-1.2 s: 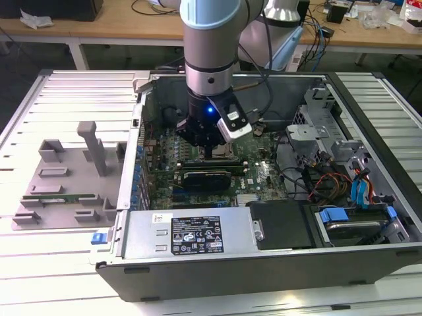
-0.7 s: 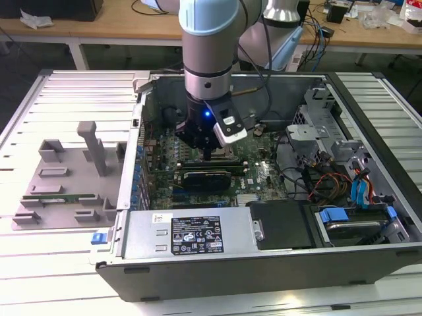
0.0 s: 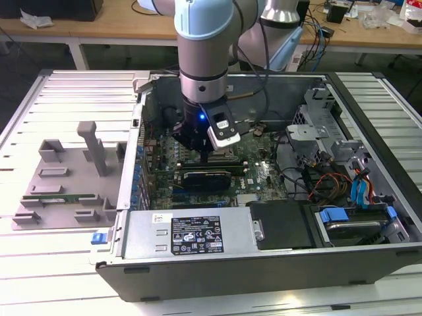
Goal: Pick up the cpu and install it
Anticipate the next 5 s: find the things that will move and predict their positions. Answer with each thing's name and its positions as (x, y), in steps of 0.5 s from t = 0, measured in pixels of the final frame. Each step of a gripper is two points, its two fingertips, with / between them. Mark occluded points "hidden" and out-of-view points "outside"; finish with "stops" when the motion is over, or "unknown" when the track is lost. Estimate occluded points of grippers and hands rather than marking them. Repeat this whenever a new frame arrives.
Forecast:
gripper: (205, 161)/(205, 161) (202, 161)/(201, 161) (201, 160)/(201, 160) (201, 159)/(201, 159) (201, 159)/(200, 159) (199, 159)/(199, 159) (198, 159)/(197, 159) (198, 156)/(197, 156) (204, 154)/(204, 154) (208, 148)/(207, 148) (218, 146)/(218, 146)

